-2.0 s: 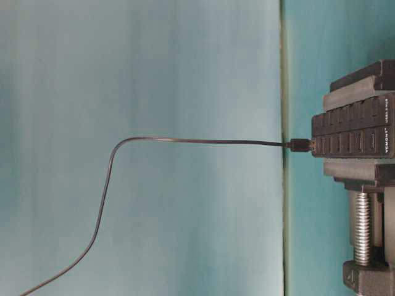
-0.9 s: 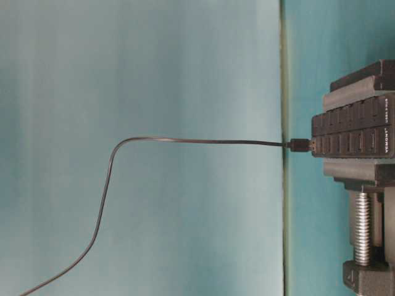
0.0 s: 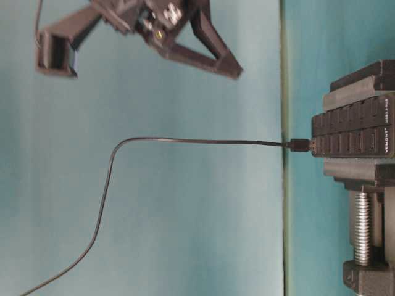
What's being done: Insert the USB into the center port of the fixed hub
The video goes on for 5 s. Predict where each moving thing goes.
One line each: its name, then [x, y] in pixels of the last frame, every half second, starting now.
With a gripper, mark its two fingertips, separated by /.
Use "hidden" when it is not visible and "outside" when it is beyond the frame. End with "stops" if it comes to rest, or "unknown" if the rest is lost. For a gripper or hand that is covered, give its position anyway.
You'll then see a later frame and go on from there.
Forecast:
black USB plug with cable: [302, 146] [302, 146] [302, 146] [302, 146] [302, 146] [302, 145] [301, 145] [297, 146] [273, 154] [259, 150] [259, 149]
black robot gripper: [239, 72]/[237, 74] [264, 99]/[253, 102] [288, 133]/[265, 134] [302, 143]/[278, 143] [302, 144]/[282, 145] [300, 147]/[287, 148] [295, 148]/[290, 148] [290, 149]/[286, 149] [267, 157]/[263, 157] [251, 153]/[248, 153] [251, 153]/[248, 153]

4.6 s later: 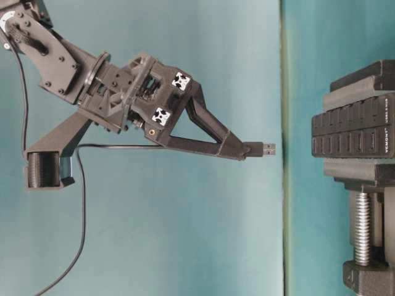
black USB plug with cable: [256, 149] [260, 149] [264, 149] [272, 149] [286, 148] [297, 147] [305, 147] [313, 146] [319, 145] [324, 144] [326, 144]
black robot gripper: [248, 152]/[245, 152] [252, 153]/[249, 153] [256, 153]/[253, 153] [264, 153]/[261, 153] [278, 153]/[275, 152] [289, 152]/[286, 151] [297, 151]/[293, 150] [305, 150]/[301, 149] [311, 149]/[307, 148] [316, 148]/[313, 147] [320, 148]/[316, 147]

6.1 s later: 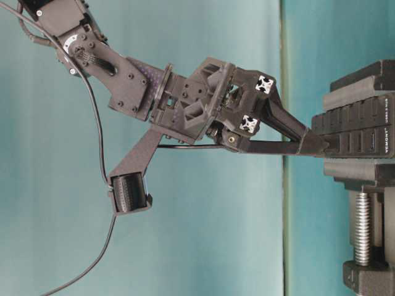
black robot gripper: [327, 148]/[323, 147] [329, 148]/[322, 147] [332, 148]/[321, 147] [330, 147]/[317, 147] [290, 131]/[279, 133] [267, 109]/[252, 113] [257, 97]/[243, 102] stops

